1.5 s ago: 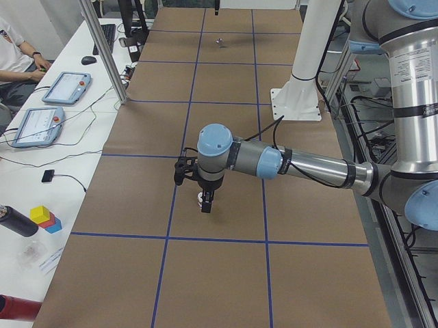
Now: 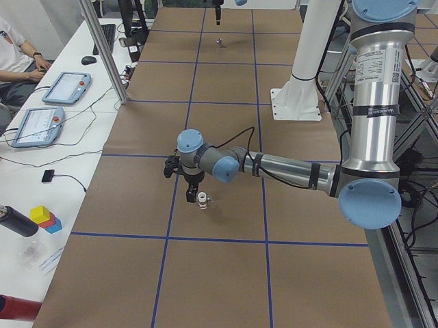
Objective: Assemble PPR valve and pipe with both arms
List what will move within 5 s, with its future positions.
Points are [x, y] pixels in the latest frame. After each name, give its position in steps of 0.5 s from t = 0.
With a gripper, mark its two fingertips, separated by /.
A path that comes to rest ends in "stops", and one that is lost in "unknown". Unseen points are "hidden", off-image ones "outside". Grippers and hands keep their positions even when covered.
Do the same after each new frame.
white PPR valve: [203, 200] [203, 200] [203, 200] [203, 197] [201, 184] [199, 162] [197, 120] [196, 99] [195, 91] [196, 94] [196, 95]
robot's left gripper: [194, 201]/[199, 182] [197, 203]/[203, 186] [199, 203]/[204, 188] [200, 203]/[204, 194] [201, 196]/[203, 189] [193, 156]/[193, 150] [199, 115]/[198, 110] [191, 92]/[190, 88] [195, 87]/[194, 83] [195, 90]/[195, 86] [195, 92]/[195, 88]

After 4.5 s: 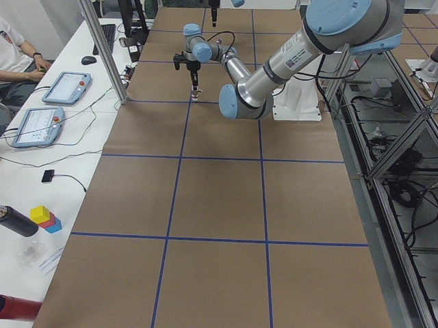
robot's left gripper: [195, 90]/[195, 86] [195, 92]/[195, 88] [196, 92]/[196, 88] [197, 92]/[197, 89] [198, 93]/[197, 90] [198, 94]/[197, 88] [200, 91]/[199, 82] [208, 98]/[206, 88] stops
robot's right gripper: [214, 26]/[214, 21] [214, 26]/[214, 21] [214, 26]/[214, 21] [214, 26]/[214, 21] [214, 26]/[214, 21] [214, 26]/[214, 21] [215, 26]/[215, 21] [219, 33]/[218, 27] [219, 41]/[219, 35] [219, 43]/[220, 38] [221, 42]/[221, 40]

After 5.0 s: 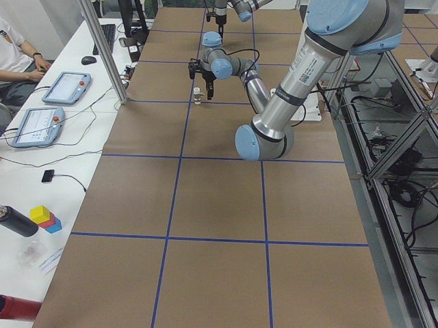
small metal pipe fitting: hidden hidden [199, 43] [197, 53] [194, 66] [193, 75] [193, 80] [194, 82] stops
robot's left gripper: [209, 99]/[208, 89] [209, 99]/[208, 88] [212, 109]/[211, 98] [212, 126]/[213, 114] [209, 138]/[212, 125] stops
robot's right gripper: [221, 42]/[221, 40] [219, 39]/[219, 37] [204, 39]/[205, 37] [196, 51]/[197, 49] [193, 69]/[195, 67] [195, 79]/[197, 76] [195, 82]/[197, 79] [195, 84]/[197, 81] stops

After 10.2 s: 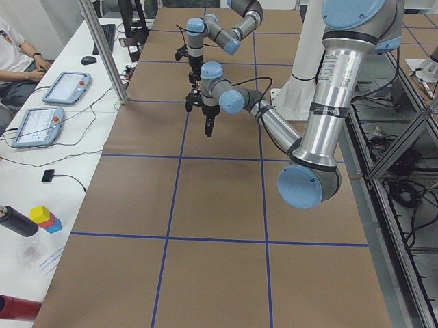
robot's left gripper: [209, 137]/[212, 124] [210, 137]/[212, 124] [208, 149]/[212, 135] [200, 178]/[209, 162] [198, 201]/[205, 181] [199, 205]/[204, 183] [200, 207]/[204, 185] [199, 205]/[203, 183] [196, 201]/[201, 180] [196, 199]/[201, 177] [197, 195]/[202, 174]
robot's right gripper: [195, 88]/[199, 82] [197, 73]/[201, 65] [201, 54]/[204, 46] [205, 33]/[206, 26] [216, 19]/[215, 12] [219, 15]/[219, 9] stops

